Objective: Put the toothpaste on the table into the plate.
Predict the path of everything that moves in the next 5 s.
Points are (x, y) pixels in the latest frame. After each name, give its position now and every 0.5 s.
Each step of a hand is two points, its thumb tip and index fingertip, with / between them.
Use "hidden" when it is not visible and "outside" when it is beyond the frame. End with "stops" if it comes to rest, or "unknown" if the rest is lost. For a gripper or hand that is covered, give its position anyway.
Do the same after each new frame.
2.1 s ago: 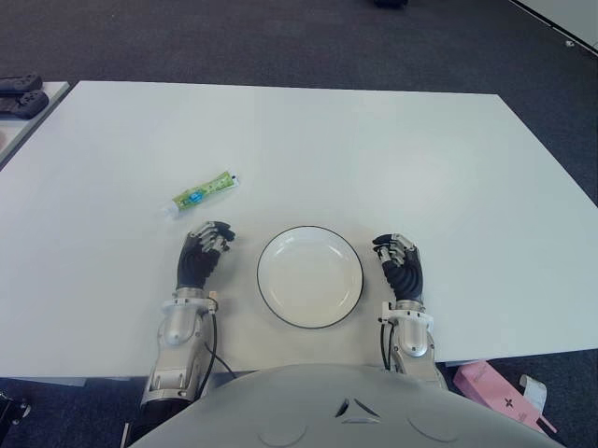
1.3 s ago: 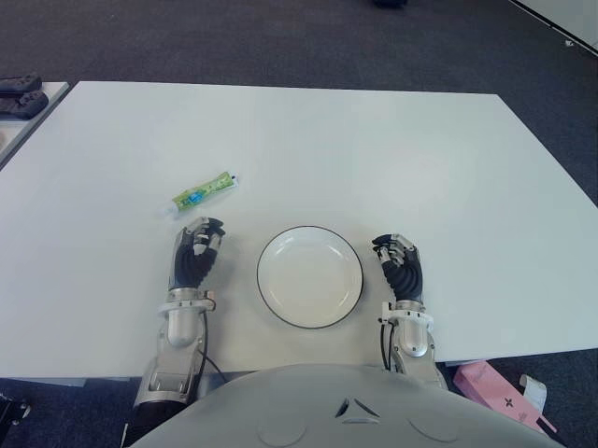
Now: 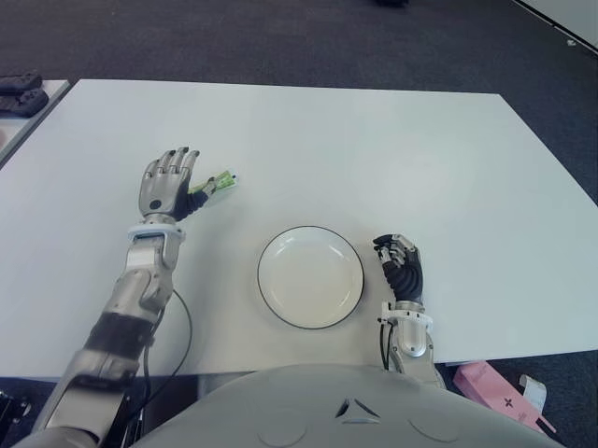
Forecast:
green toothpaste tube: (202, 193) (202, 193) (202, 193) (202, 193) (203, 192) (203, 191) (199, 191) (194, 191) (188, 191) (183, 191) (187, 184)
left robot hand: (212, 178)/(198, 152) (214, 176)/(203, 154) (221, 193)/(217, 168) (218, 196)/(216, 173) (215, 199)/(215, 177) (212, 201)/(213, 181) (205, 203)/(211, 181) (198, 201)/(205, 182) (191, 199)/(198, 183) (185, 197)/(192, 184) (190, 192)/(196, 178)

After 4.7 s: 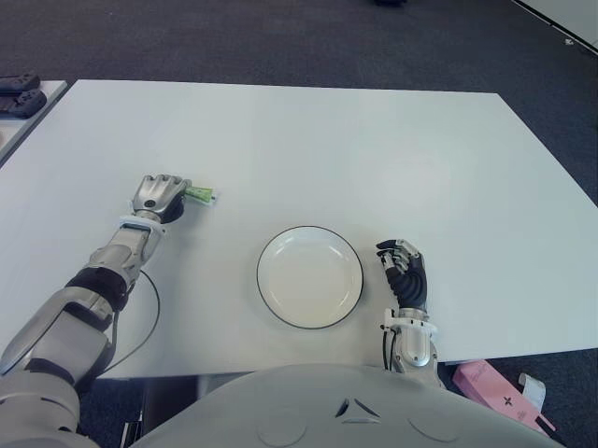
green toothpaste tube: (181, 190) (191, 179) (221, 147) (275, 179) (323, 217) (332, 251) (327, 267) (324, 271) (323, 271) (329, 279) (330, 315)
left robot hand: (183, 197)/(191, 184) (194, 189)/(200, 174) (224, 159)/(232, 141) (272, 190)/(287, 173) (315, 226)/(336, 212) (324, 256)/(343, 247) (321, 272)/(338, 265) (317, 276)/(334, 268) (316, 277)/(334, 266) (320, 284)/(350, 247) (327, 286)/(351, 234)

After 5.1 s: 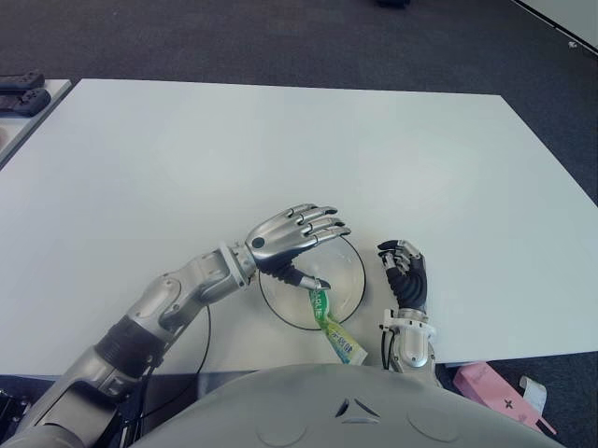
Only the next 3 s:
green toothpaste tube: (330, 323) (319, 307) (312, 296) (310, 290) stops
left robot hand: (329, 287)/(350, 231) (329, 268)/(344, 209) (308, 233)/(306, 176) (267, 207)/(250, 163) (231, 212)/(221, 192) (218, 220)/(208, 209) (219, 227)/(212, 217)

